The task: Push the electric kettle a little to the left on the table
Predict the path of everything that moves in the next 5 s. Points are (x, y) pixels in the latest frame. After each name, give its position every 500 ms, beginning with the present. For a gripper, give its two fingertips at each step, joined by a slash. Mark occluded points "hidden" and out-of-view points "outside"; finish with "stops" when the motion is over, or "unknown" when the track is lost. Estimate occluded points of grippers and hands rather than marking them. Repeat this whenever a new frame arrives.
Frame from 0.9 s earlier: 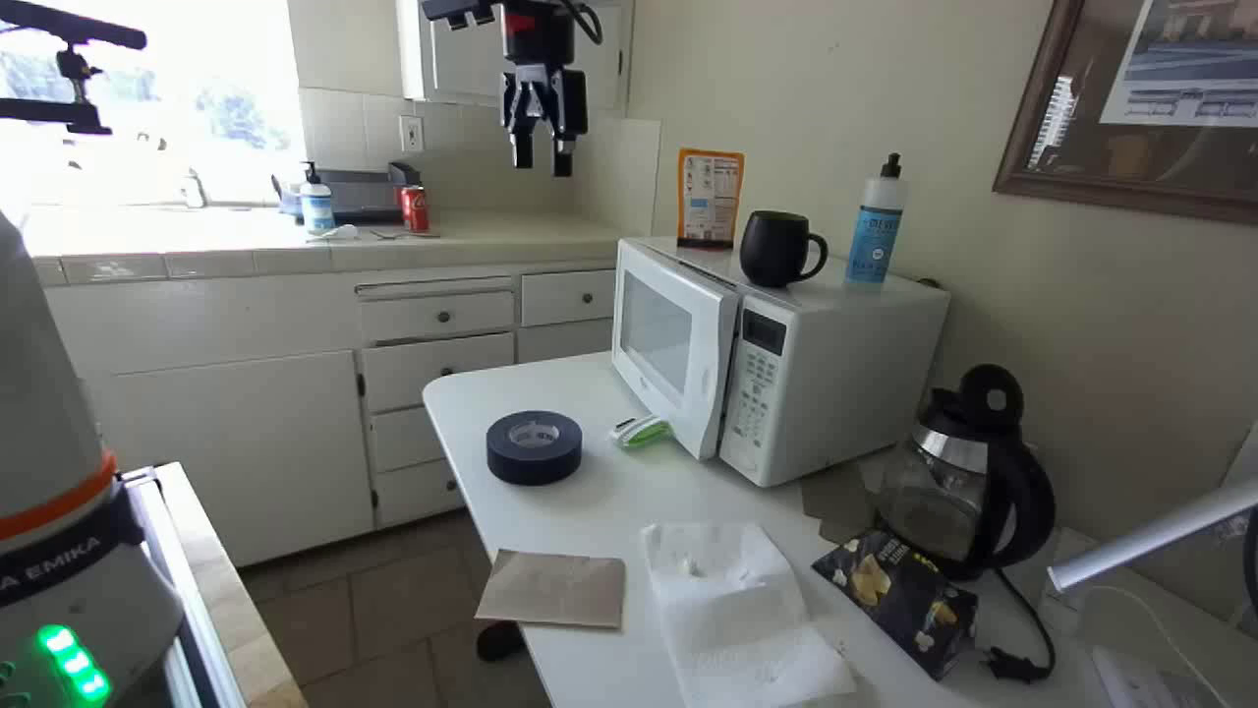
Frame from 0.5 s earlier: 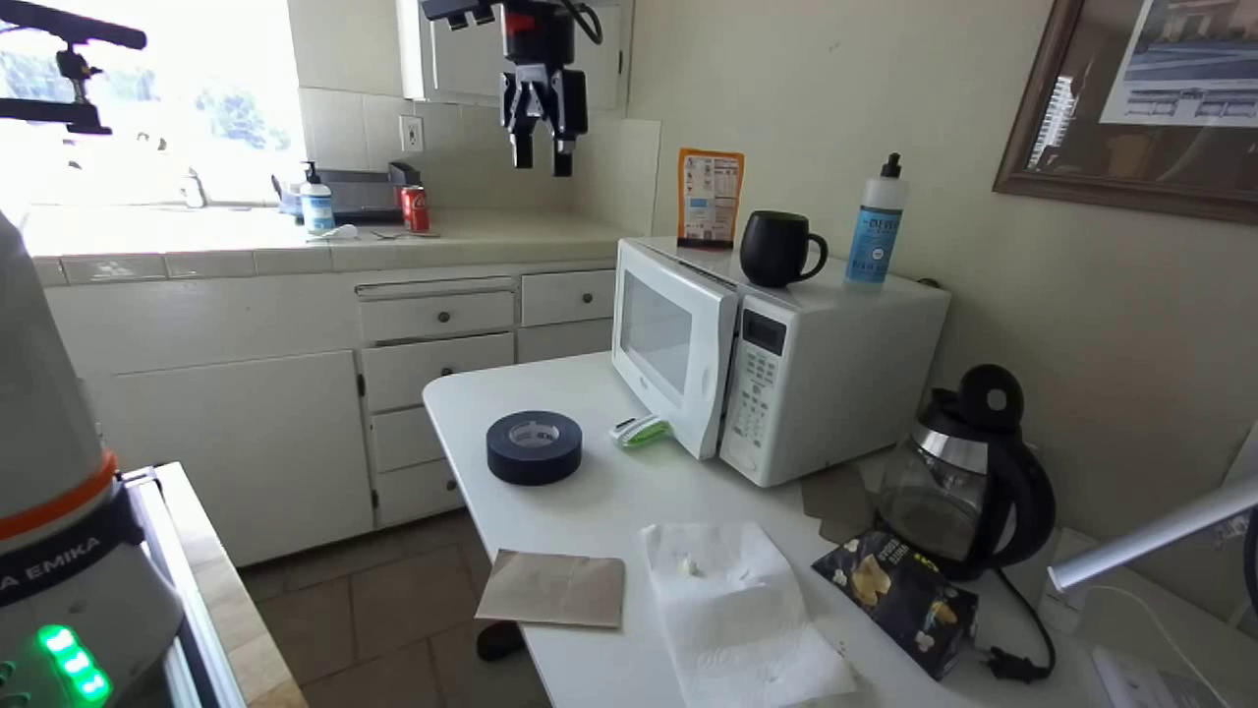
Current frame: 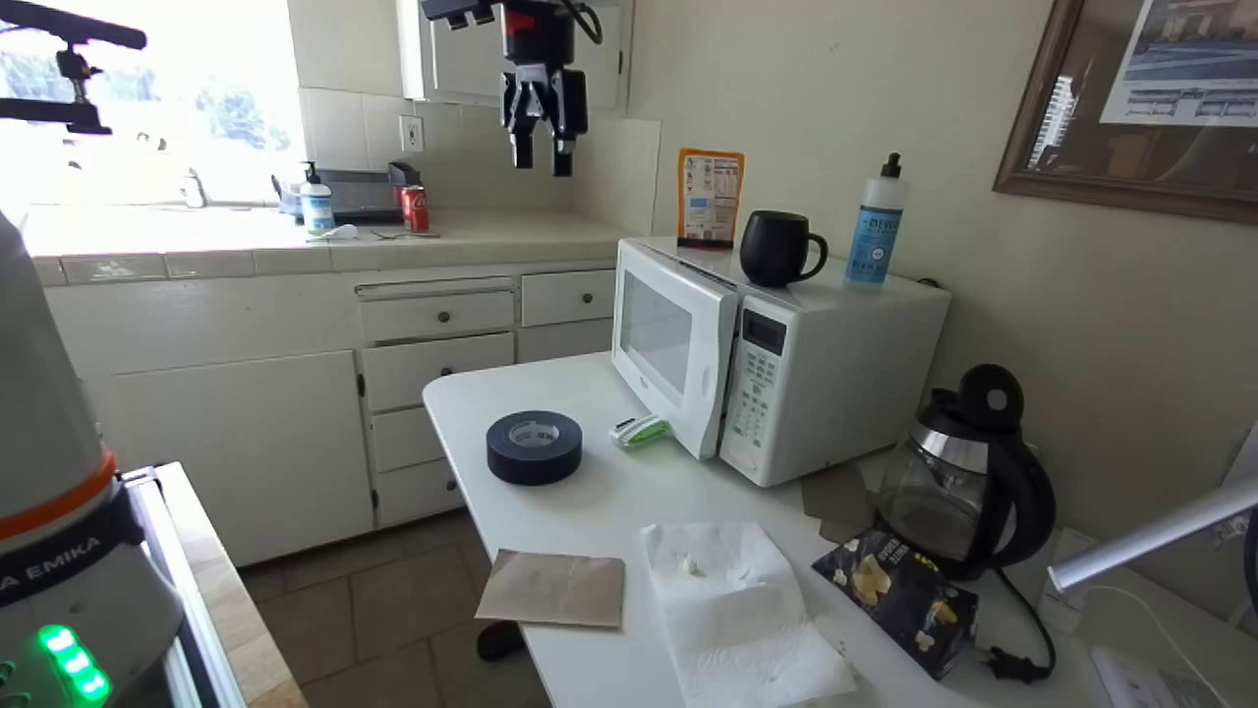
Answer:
gripper: (564, 177)/(527, 170) (566, 176)/(529, 169) (654, 213)/(619, 190) (767, 258)/(739, 218) (894, 316)/(867, 260) (927, 338)/(902, 279) (931, 338)/(905, 280) (959, 361)/(929, 304) (993, 391)/(965, 337) (1031, 414)/(1022, 394) (1040, 445)/(1040, 444)

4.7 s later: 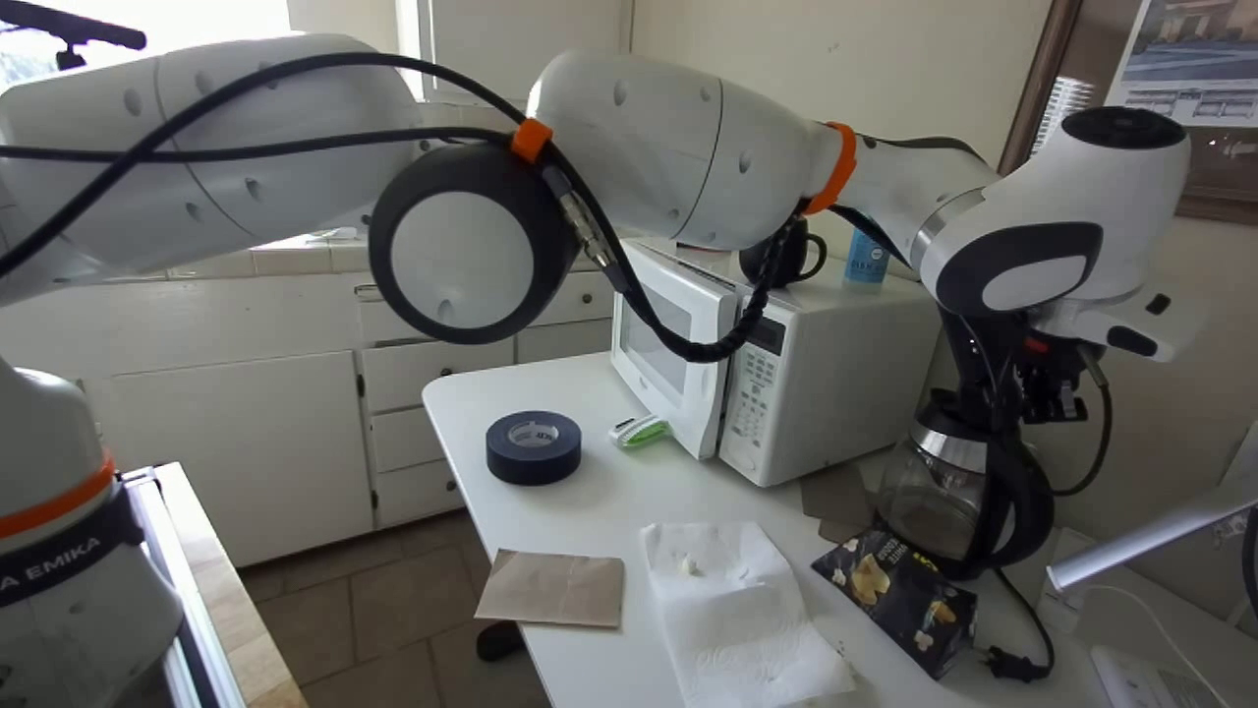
gripper: (1036, 423)/(1032, 416) (1050, 449)/(1050, 449) (1064, 461)/(1063, 460) (1057, 468)/(1056, 467) (1049, 472)/(1049, 472) (1039, 468)/(1039, 467) (1068, 444)/(1068, 444) (1040, 404)/(1040, 403) (1054, 366)/(1053, 365) (1051, 321)/(1028, 314) (1000, 311)/(940, 294)

